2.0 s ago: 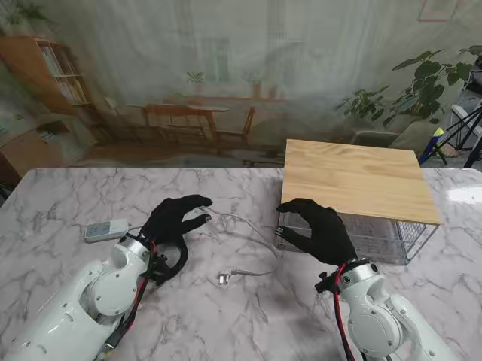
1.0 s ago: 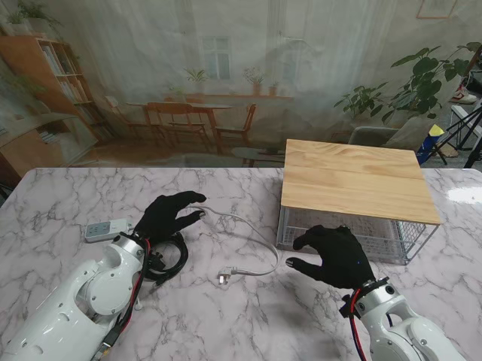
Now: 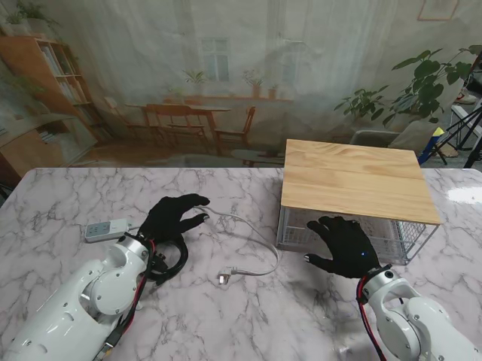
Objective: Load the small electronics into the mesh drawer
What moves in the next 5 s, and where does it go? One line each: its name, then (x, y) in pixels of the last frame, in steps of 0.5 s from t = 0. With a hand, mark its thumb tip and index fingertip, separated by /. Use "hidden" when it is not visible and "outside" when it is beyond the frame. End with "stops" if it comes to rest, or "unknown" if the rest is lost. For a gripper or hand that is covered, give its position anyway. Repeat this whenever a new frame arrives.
white wire mesh drawer: (346, 220) (346, 220) (348, 224) (349, 235) (352, 248) (355, 257) (356, 263) (358, 267) stops
right hand: (306, 257)/(307, 224) (321, 244)/(319, 227) (323, 244)/(322, 233) (322, 260)/(320, 249) (323, 277)/(322, 265) (325, 289)/(322, 278) (324, 297)/(322, 285) (325, 303)/(322, 289) (321, 306)/(319, 287) (317, 309)/(316, 284) (307, 287)/(307, 261)

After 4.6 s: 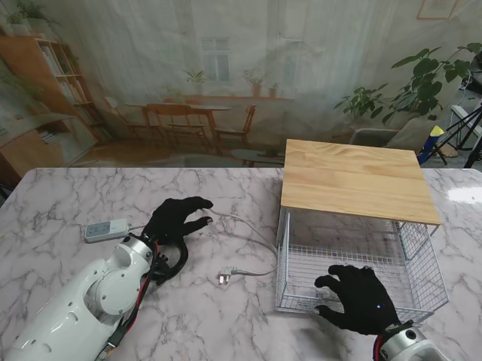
white power strip with cord: (106, 230) (106, 230) (106, 230) (106, 230) (106, 230) (106, 230) (105, 229) (114, 214) (147, 181) (190, 160) (215, 155)
left hand: (212, 220)/(212, 205) (195, 214)/(197, 197) (179, 208)/(181, 189) (144, 219)/(142, 186) (118, 231)/(118, 199) (106, 239)/(109, 213) (105, 241)/(107, 216) (112, 226)/(115, 200) (142, 194)/(150, 167) (181, 175)/(194, 145) (205, 171)/(220, 138)
right hand: (316, 309)/(316, 284) (304, 281)/(304, 254) (292, 252)/(292, 224) (289, 251)/(290, 222) (288, 252)/(290, 224) (287, 253)/(289, 224) (286, 254)/(287, 225) (283, 242)/(283, 210) (269, 215)/(269, 173) (243, 199)/(246, 145) (230, 188)/(238, 134)

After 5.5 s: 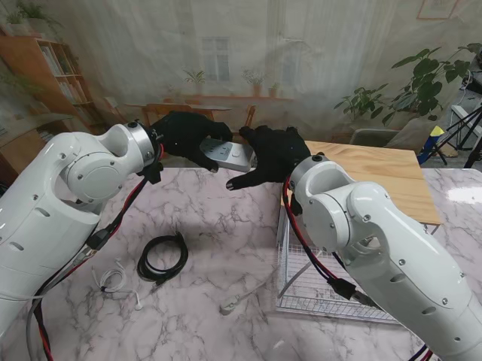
white power strip with cord: (227, 154) (233, 152) (236, 151) (238, 146) (240, 144) (235, 138) (231, 131) (228, 128) (227, 126) (232, 130) (237, 135)
left hand: (216, 170)/(231, 137) (224, 168)/(240, 136) (229, 169)/(243, 137) (230, 157)/(238, 130) (195, 146)/(202, 123) (228, 196)/(239, 165) (264, 249)/(279, 209) (280, 267)/(295, 224) (286, 273)/(299, 229) (255, 248)/(264, 220) (225, 223)/(229, 210)
right hand: (227, 186)/(240, 132) (225, 183)/(238, 134) (229, 177)/(241, 137) (232, 172)/(245, 135) (235, 169)/(247, 132) (231, 163)/(243, 126) (227, 156)/(240, 119) (224, 153)/(237, 115) (222, 152)/(235, 113) (228, 156)/(240, 118) (234, 160)/(245, 122)

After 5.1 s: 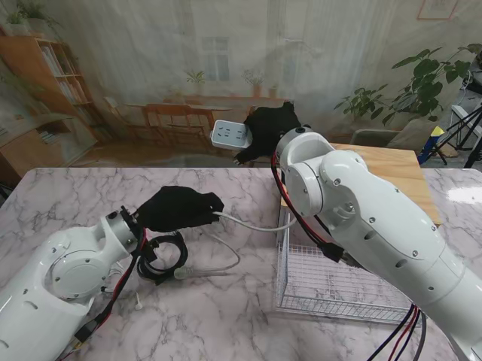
white power strip with cord: (238, 136) (236, 150) (233, 164) (223, 178) (216, 188) (214, 190) (226, 186) (221, 188) (216, 190) (220, 178) (230, 163)
left hand: (218, 218)/(222, 208) (205, 185)/(210, 175) (195, 153)/(200, 143) (195, 140)/(199, 130) (195, 135)/(199, 124) (197, 139)/(200, 129) (185, 134)/(188, 123) (200, 141)/(204, 132) (217, 150)/(222, 140) (230, 171)/(236, 161) (238, 198)/(246, 186)
right hand: (235, 161)/(246, 123) (234, 174)/(244, 137) (230, 187)/(239, 151) (220, 202)/(228, 165) (213, 212)/(221, 173) (210, 215)/(219, 174) (221, 210)/(231, 171) (216, 212)/(227, 173) (210, 215)/(222, 176) (211, 204)/(230, 163) (219, 190)/(241, 151)

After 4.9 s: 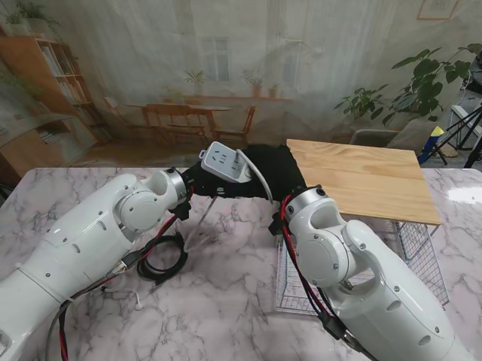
white power strip with cord: (229, 164) (234, 159) (233, 158) (236, 153) (240, 148) (240, 149) (242, 149) (243, 151) (244, 155) (232, 174) (224, 190)
left hand: (236, 196)/(245, 184) (241, 207)/(248, 194) (227, 204)/(234, 183) (233, 215)/(240, 197) (239, 226)/(247, 211) (230, 220)/(238, 205) (229, 205)/(228, 198) (230, 214)/(231, 206) (230, 223)/(233, 214) (219, 179)/(225, 170) (222, 144)/(227, 136)
right hand: (218, 191)/(240, 152) (223, 185)/(245, 147) (221, 183)/(244, 146) (225, 178)/(248, 142) (229, 173)/(252, 137) (230, 174)/(252, 138) (230, 173)/(253, 138) (233, 175)/(253, 141) (236, 178)/(254, 144) (226, 198)/(242, 162) (218, 213)/(233, 178)

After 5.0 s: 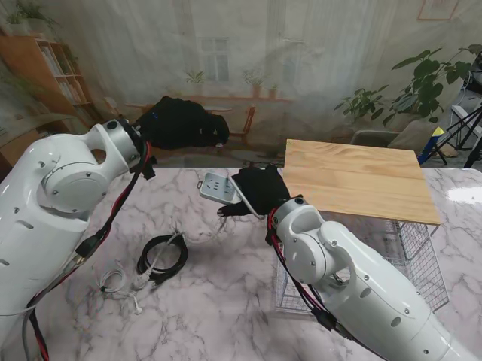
white power strip with cord: (224, 190) (228, 186) (232, 182) (233, 179) (233, 179) (233, 178) (233, 176) (235, 174) (237, 174) (233, 182) (224, 189)
left hand: (222, 144)/(227, 136) (205, 144)/(215, 134) (173, 190)/(190, 182) (196, 230)/(218, 210) (202, 236)/(221, 225) (207, 240)/(221, 230) (215, 244)/(218, 234) (221, 251)/(222, 241) (230, 247)/(230, 236) (218, 202)/(221, 194) (215, 167)/(221, 159)
right hand: (218, 213)/(233, 178) (222, 208)/(236, 174) (225, 204)/(240, 170) (226, 202)/(242, 167) (226, 201)/(242, 167) (226, 200)/(242, 166) (226, 199)/(242, 164) (227, 197)/(244, 162) (230, 196)/(246, 162) (227, 204)/(241, 170) (219, 212)/(233, 177)

